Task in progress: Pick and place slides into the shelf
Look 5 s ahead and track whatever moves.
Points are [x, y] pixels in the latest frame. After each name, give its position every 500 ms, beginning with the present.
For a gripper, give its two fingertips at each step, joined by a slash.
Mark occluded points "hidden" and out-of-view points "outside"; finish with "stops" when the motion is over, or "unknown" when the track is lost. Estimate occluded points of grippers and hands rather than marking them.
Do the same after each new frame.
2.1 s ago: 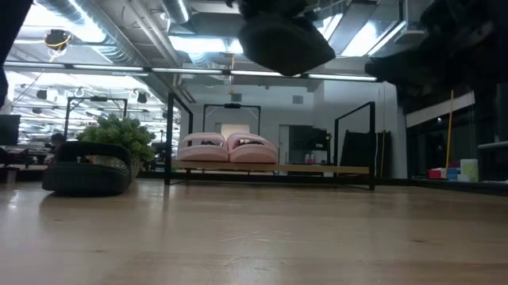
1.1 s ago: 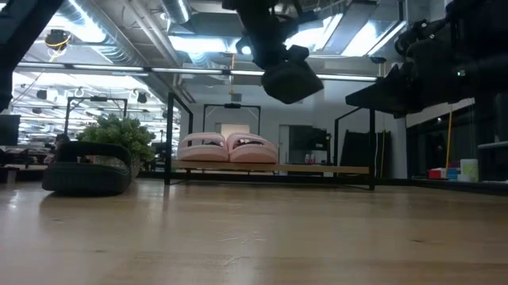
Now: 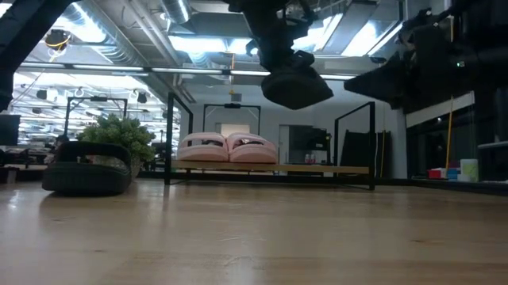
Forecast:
black slide sandal: [296, 84] [295, 85] [294, 85] [295, 85] [297, 85] [300, 85] [304, 86] [306, 88] [307, 90] stops
robot's left gripper: [287, 83]/[287, 83] [286, 82]/[286, 82] [284, 84]/[285, 84] [285, 84]/[285, 84] [287, 83]/[287, 83] [289, 81]/[289, 82] [291, 80]/[291, 80] [292, 79]/[292, 79] [292, 79]/[292, 79] [294, 76]/[298, 80] [285, 63]/[288, 69]
robot's right gripper: [343, 87]/[343, 88] [327, 64]/[328, 63] [321, 55]/[322, 53] [315, 65]/[319, 61] [309, 66]/[315, 60] [310, 73]/[316, 67] [311, 74]/[317, 68] [314, 77]/[320, 70] [317, 74]/[318, 73] stops

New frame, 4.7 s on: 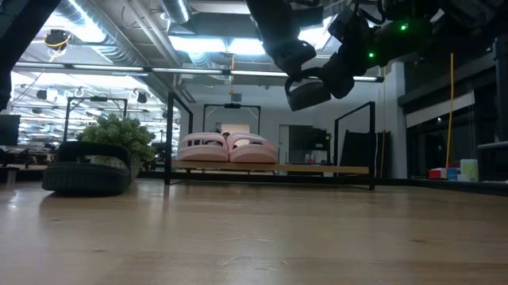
black slide sandal: [308, 91] [310, 91] [313, 90] [314, 94] [312, 97] [306, 94] [303, 111] [299, 128] [297, 139] [294, 143] [293, 146]
robot's left gripper: [293, 74]/[297, 79] [279, 53]/[280, 54] [271, 50]/[271, 50] [248, 41]/[248, 41] [214, 54]/[214, 54] [208, 59]/[208, 59] [207, 61]/[207, 61] [206, 64]/[206, 64] stops
robot's right gripper: [318, 74]/[318, 73] [317, 76]/[318, 76] [318, 74]/[319, 73] [322, 72]/[323, 71] [313, 81]/[314, 80] [307, 88]/[307, 88] [303, 119]/[303, 118] [297, 129]/[297, 129] [293, 127]/[293, 127] [293, 133]/[293, 133] [292, 137]/[293, 135]

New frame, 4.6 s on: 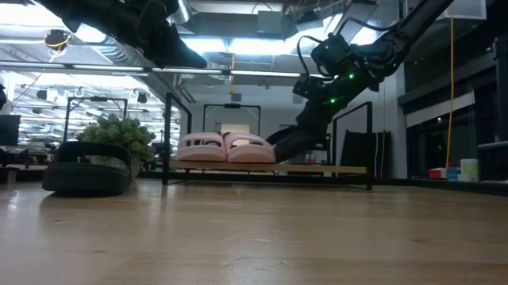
robot's right gripper: [292, 135]/[293, 135] [292, 137]/[293, 135] [291, 137]/[293, 135] [289, 137]/[291, 135] [289, 141]/[293, 136] [286, 131]/[290, 128] [315, 135]/[315, 135] [323, 153]/[323, 153] [319, 154]/[319, 154] [316, 166]/[316, 166] [306, 158]/[306, 158]

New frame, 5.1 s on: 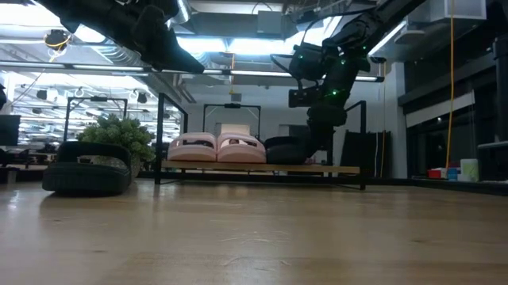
robot's left gripper: [203, 71]/[203, 71] [203, 71]/[203, 71] [200, 76]/[200, 76] [193, 80]/[193, 80] [145, 102]/[145, 102] [93, 95]/[93, 95] [54, 108]/[54, 108] [58, 113]/[58, 113] [67, 109]/[62, 113] [69, 121]/[63, 128] [72, 133]/[67, 141]
robot's right gripper: [306, 158]/[306, 158] [317, 156]/[317, 156] [285, 114]/[285, 114] [263, 97]/[263, 97] [266, 103]/[266, 103] stops

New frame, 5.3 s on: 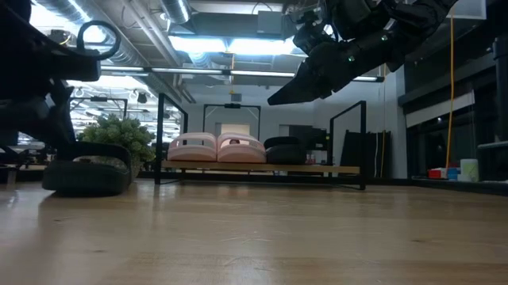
black slide sandal: [286, 151] [286, 151] [286, 151] [286, 151] [293, 152] [304, 152] stops
black slide sandal: [88, 169] [85, 167] [92, 154] [118, 134] [161, 116] [192, 108] [203, 104] [225, 99] [234, 94] [240, 93] [245, 94]
pink slide sandal: [192, 148] [192, 148] [192, 148] [192, 148] [200, 148] [213, 149] stops
pink slide sandal: [240, 149] [240, 149] [240, 149] [240, 149] [248, 149] [260, 150] stops
wooden shelf with black metal frame: [260, 157] [260, 157] [260, 157] [260, 157] [265, 157] [272, 158] stops
robot's left gripper: [74, 141]/[70, 149] [80, 146]/[79, 149] [90, 145]/[90, 145] [116, 118]/[116, 118] [158, 107]/[158, 107] [185, 101]/[185, 101] [192, 96]/[192, 96] [211, 92]/[211, 92] [221, 84]/[221, 84] [220, 82]/[220, 82] [223, 75]/[223, 75]
robot's right gripper: [267, 104]/[267, 104] [267, 104]/[267, 104] [267, 104]/[267, 104] [260, 86]/[260, 86] [249, 57]/[249, 58] [249, 56]/[249, 57] [249, 56]/[249, 57] [250, 60]/[251, 60] [242, 73]/[244, 72] [247, 85]/[249, 82] [250, 89]/[252, 86]

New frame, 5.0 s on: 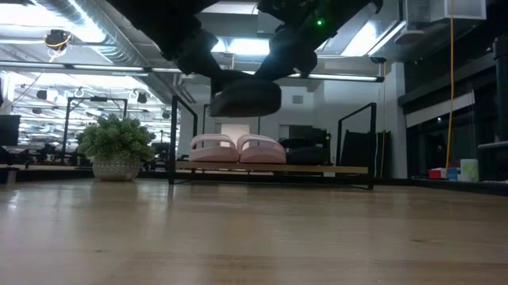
black slide sandal: [245, 94] [249, 94] [253, 95] [262, 90] [280, 80] [308, 78] [321, 96] [335, 114] [336, 119] [334, 122] [334, 129]
robot's left gripper: [223, 75]/[223, 75] [225, 73]/[225, 73] [227, 71]/[228, 72] [221, 54]/[224, 59] [196, 56]/[196, 57] [179, 74]/[179, 74] [170, 72]/[170, 72] stops
robot's right gripper: [250, 89]/[252, 86] [251, 90]/[252, 87] [252, 89]/[253, 89] [261, 87]/[261, 87] [278, 71]/[278, 71] [311, 66]/[311, 66] [327, 82]/[327, 81] [335, 99]/[335, 98] [333, 109]/[333, 108] [332, 110]/[332, 109] [333, 119]/[333, 119]

